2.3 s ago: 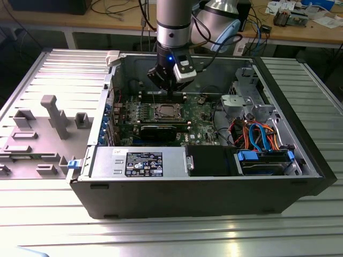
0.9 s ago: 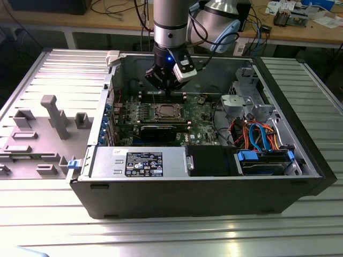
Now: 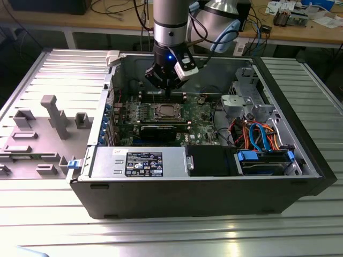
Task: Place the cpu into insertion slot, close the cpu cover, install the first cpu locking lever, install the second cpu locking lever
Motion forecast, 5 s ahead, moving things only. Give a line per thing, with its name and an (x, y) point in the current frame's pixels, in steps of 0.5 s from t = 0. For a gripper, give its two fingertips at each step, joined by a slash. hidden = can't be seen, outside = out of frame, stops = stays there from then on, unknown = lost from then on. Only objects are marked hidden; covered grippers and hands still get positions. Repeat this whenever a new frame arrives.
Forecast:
gripper: (167, 98)/(167, 98) (167, 98)/(167, 98) (165, 98)/(164, 98) (160, 98)/(160, 98) (156, 98)/(156, 98) (150, 97)/(150, 97) (148, 97)/(148, 97) (148, 94)/(148, 94) (148, 93)/(148, 93) (149, 93)/(149, 93) (151, 93)/(151, 93)

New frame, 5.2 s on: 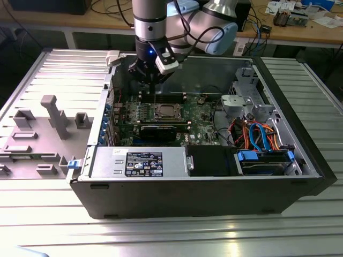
metal cpu locking lever: (155, 99) (160, 99) (164, 99) stops
gripper: (152, 93)/(152, 93) (154, 93)/(154, 93) (156, 93)/(155, 93) (156, 93)/(156, 93) (156, 93)/(156, 93) (156, 93)/(156, 93) (160, 93)/(160, 93) (160, 95)/(160, 95) (162, 95)/(162, 95) (164, 95)/(164, 95) (165, 96)/(165, 96)

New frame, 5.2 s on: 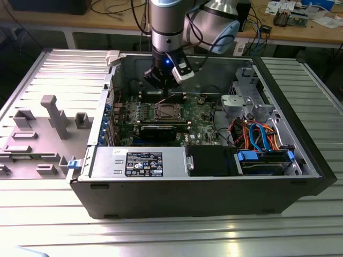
gripper: (165, 96)/(165, 96) (167, 97)/(166, 97) (168, 97)/(168, 97) (169, 97)/(169, 97) (171, 98)/(171, 98) (172, 100)/(172, 100) stops

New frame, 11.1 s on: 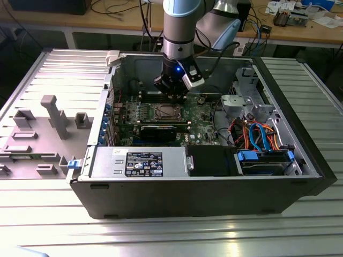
gripper: (174, 103)/(173, 103) (174, 103)/(173, 103) (174, 104)/(173, 104) (174, 105)/(174, 105) (174, 106)/(174, 106) (174, 105)/(174, 105) (174, 106)/(174, 106) stops

